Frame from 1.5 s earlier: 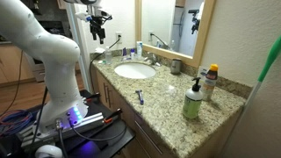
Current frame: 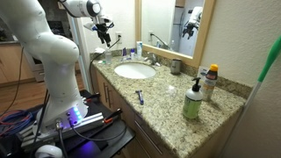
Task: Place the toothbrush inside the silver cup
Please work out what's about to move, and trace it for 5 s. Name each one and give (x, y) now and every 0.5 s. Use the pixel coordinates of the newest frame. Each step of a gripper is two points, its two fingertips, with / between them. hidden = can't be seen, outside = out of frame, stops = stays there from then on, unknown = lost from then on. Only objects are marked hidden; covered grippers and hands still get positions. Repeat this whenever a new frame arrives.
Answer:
gripper: (109, 46)/(104, 43) (113, 46)/(107, 44) (122, 52)/(118, 49) (123, 52)/(119, 49) (124, 56)/(120, 53) (125, 55)/(121, 52) (127, 53)/(124, 50) (128, 53)/(125, 49) (127, 55)/(124, 52) (126, 60)/(123, 57) (126, 62)/(123, 59)

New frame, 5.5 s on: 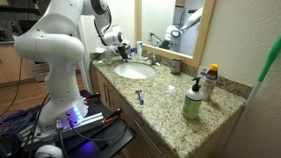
blue and white toothbrush: (126, 59) (126, 59) (127, 59) (126, 51) (121, 35) (121, 24) (129, 22) (137, 25) (150, 30) (163, 36) (170, 38)
purple and white tube: (124, 52) (124, 52) (124, 52) (124, 53) (126, 57) (127, 60) stops
gripper: (127, 61)/(124, 59) (126, 60)/(125, 59) (126, 60)/(126, 59) (124, 52)/(124, 51) (116, 32)/(116, 32) (115, 24)/(115, 24) (127, 16)/(128, 16) (130, 18)/(130, 18) (153, 27)/(153, 27) (155, 29)/(156, 29) (172, 27)/(173, 27)

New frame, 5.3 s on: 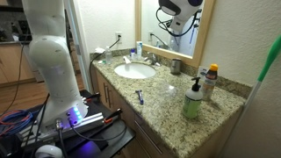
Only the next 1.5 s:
blue and white toothbrush: (174, 37) (174, 44) (173, 50) (173, 58)
gripper: (172, 28)/(173, 27) (174, 37)/(174, 37) (174, 42)/(174, 42) (173, 47)/(174, 47)

